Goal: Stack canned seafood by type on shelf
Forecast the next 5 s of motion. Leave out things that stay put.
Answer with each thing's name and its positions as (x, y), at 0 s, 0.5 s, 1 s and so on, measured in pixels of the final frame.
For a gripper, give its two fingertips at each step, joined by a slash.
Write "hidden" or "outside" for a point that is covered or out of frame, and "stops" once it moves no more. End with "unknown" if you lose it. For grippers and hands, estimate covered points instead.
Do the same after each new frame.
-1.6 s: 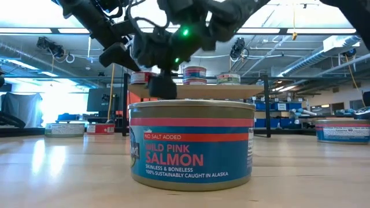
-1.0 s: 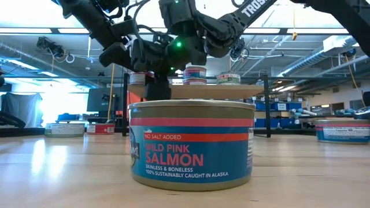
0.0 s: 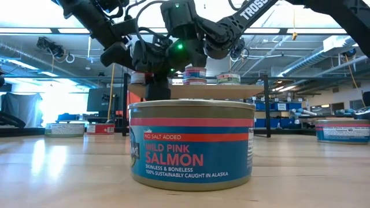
red-labelled seafood can: (143, 78) (150, 61) (157, 44) (166, 32) (168, 32) (165, 44) (172, 37) (178, 19) (181, 0) stops
robot's left gripper: (140, 72)/(140, 72) (141, 62)/(141, 62) (134, 24)/(134, 24) (131, 20)/(131, 20) (131, 20)/(131, 20) (131, 20)/(131, 20) (133, 25)/(133, 25) (142, 16)/(142, 17) outside/(160, 3) outside/(169, 3) outside/(169, 3)
robot's right gripper: (144, 84)/(146, 74) (144, 83)/(146, 73) (150, 60)/(153, 51) (166, 14)/(173, 17) (172, 18)/(176, 26) (170, 32)/(174, 42) (182, 35)/(184, 46) (191, 10)/(190, 22) outside/(190, 1) outside/(190, 0) outside

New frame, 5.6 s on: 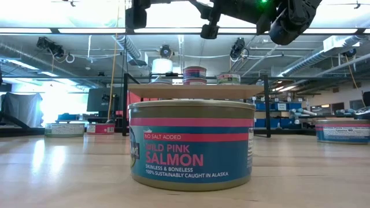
red-labelled seafood can: (180, 0) (180, 0) hidden hidden hidden hidden (164, 20) (158, 56) (162, 62) (166, 68) (162, 73)
robot's left gripper: outside/(170, 2) outside outside/(171, 4) outside/(173, 5) outside/(173, 2) outside/(168, 4) (162, 20)/(161, 29) (153, 56)/(152, 64) (159, 52)/(159, 58) (167, 65)/(167, 71) (160, 72)/(159, 77)

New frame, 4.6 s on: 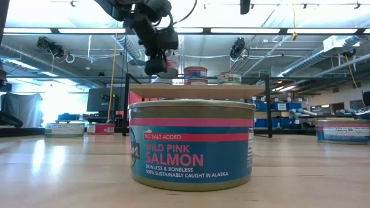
red-labelled seafood can: (166, 69) (161, 74) (160, 74) (159, 74) (159, 74) (160, 75) (160, 76) (161, 80) stops
robot's left gripper: (166, 65)/(165, 70) (160, 72)/(159, 77) (159, 73)/(158, 79) (161, 70)/(160, 77) (159, 66)/(158, 76) (159, 66)/(159, 76) (160, 65)/(160, 74) (159, 64)/(160, 71) (155, 44)/(156, 45) (165, 35)/(165, 35) (157, 20)/(157, 20)
robot's right gripper: outside outside outside outside outside outside outside outside outside outside (196, 6)/(197, 8)

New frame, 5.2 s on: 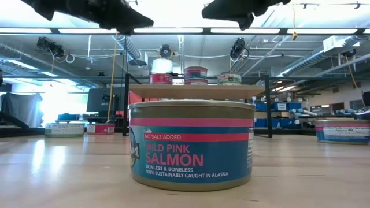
robot's left gripper: (152, 23)/(152, 23) (163, 31)/(162, 31) (169, 22)/(168, 22) (168, 23)/(168, 23) (170, 22)/(169, 22) (168, 27)/(168, 26) stops
robot's right gripper: (202, 14)/(202, 16) (209, 33)/(209, 35) (249, 44)/(248, 46) (301, 53)/(297, 58) outside outside outside outside outside outside outside

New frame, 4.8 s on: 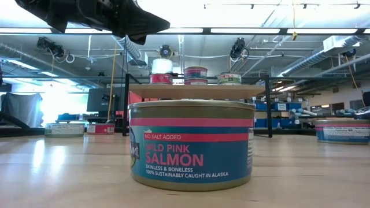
robot's left gripper: (169, 24)/(169, 24) (168, 26)/(168, 26) (168, 28)/(168, 27) (167, 31)/(167, 30) (166, 34)/(165, 34) (165, 36)/(165, 36) stops
robot's right gripper: outside outside outside (267, 128)/(267, 128) (217, 118)/(218, 117) (232, 116)/(227, 114) (228, 132)/(227, 129) (230, 126)/(230, 126) (224, 83)/(224, 84) (252, 123)/(246, 118) (253, 132)/(249, 129)

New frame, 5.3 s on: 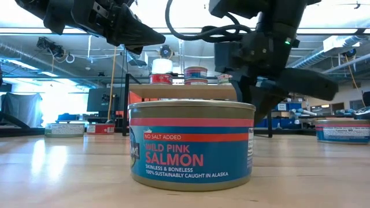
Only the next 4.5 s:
robot's left gripper: (164, 39)/(164, 39) (164, 39)/(164, 38) (164, 39)/(164, 39) (163, 41)/(163, 40) (163, 41)/(163, 41) (164, 40)/(163, 40) (188, 56)/(188, 56) (194, 94)/(194, 94) (201, 113)/(201, 113) (207, 125)/(207, 125)
robot's right gripper: (251, 134)/(244, 130) (239, 133)/(238, 133) (217, 110)/(217, 110) (236, 121)/(231, 119) (237, 130)/(236, 129) (228, 116)/(227, 115) (240, 116)/(240, 116) (228, 141)/(227, 140) (221, 141)/(221, 141) (219, 140)/(219, 140)

